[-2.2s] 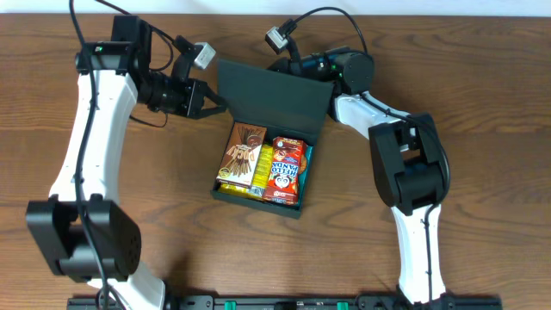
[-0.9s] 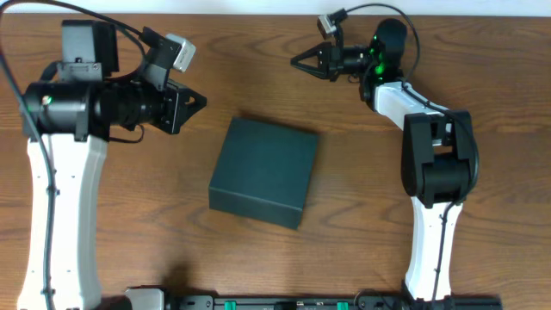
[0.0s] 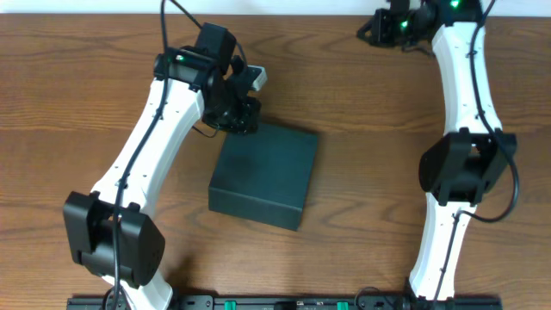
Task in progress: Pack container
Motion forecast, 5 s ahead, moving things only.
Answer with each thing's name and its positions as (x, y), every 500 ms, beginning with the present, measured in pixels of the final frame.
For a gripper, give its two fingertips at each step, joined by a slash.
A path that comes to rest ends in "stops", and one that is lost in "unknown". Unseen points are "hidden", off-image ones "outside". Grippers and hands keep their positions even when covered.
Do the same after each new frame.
dark green lidded box: (263, 172) (263, 172) (263, 172) (263, 172) (262, 169) (261, 162) (262, 145) (269, 142) stops
robot's left gripper: (256, 129)/(257, 129) (234, 130)/(235, 130) (180, 145)/(181, 145) (193, 155)/(194, 155) (218, 154)/(219, 154) (223, 144)/(223, 144) (221, 129)/(221, 129) (224, 128)/(225, 128) (227, 126)/(228, 126) (212, 113)/(213, 113) (237, 98)/(238, 98)
robot's right gripper: (359, 31)/(359, 31) (393, 28)/(393, 28) (385, 113)/(385, 113) (338, 177)/(338, 177) (313, 185)/(313, 185) (305, 162)/(305, 162) (303, 132)/(303, 132) (307, 125)/(307, 125) (311, 130)/(311, 130) (337, 126)/(337, 126) (349, 154)/(349, 154)

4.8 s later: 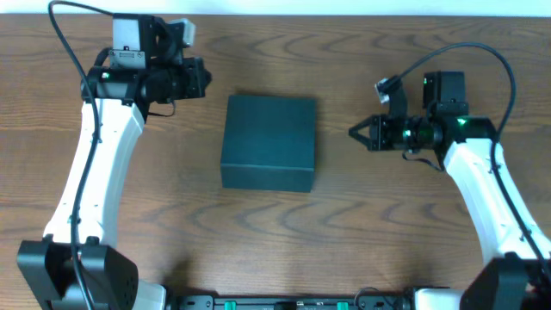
robot's left gripper: (212, 78)/(213, 78) (268, 125)/(268, 125) (266, 141)/(266, 141) (263, 142)/(264, 142) (262, 143)/(263, 143) (261, 143)/(262, 143) (260, 143)/(260, 143) (259, 142)/(260, 142) (217, 106)/(217, 106) (178, 122)/(215, 122) (173, 130)/(211, 128)
robot's right gripper: (349, 134)/(349, 134) (338, 177)/(338, 177) (300, 182)/(300, 182) (284, 180)/(284, 180) (283, 179)/(283, 179) (286, 162)/(286, 162) (301, 171)/(301, 171) (326, 139)/(326, 139) (355, 149)/(364, 147) (356, 158)/(403, 151) (356, 164)/(402, 157)

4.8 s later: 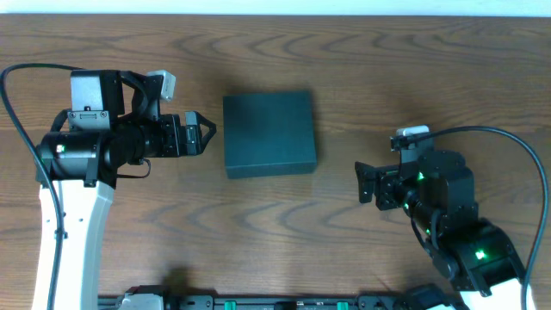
robot's left gripper: (176, 130)/(214, 128) (169, 130)/(209, 128) (134, 135)/(181, 134) (138, 187)/(178, 179) (135, 187)/(175, 178) (131, 183)/(172, 175) stops
robot's right gripper: (356, 164)/(403, 157) (356, 164)/(403, 157) (356, 165)/(403, 157) (356, 164)/(403, 157) (356, 164)/(403, 157) (356, 164)/(403, 157) (356, 164)/(403, 157) (364, 168)/(412, 160) (380, 204)/(429, 197) (359, 212)/(399, 207) (359, 211)/(399, 207)

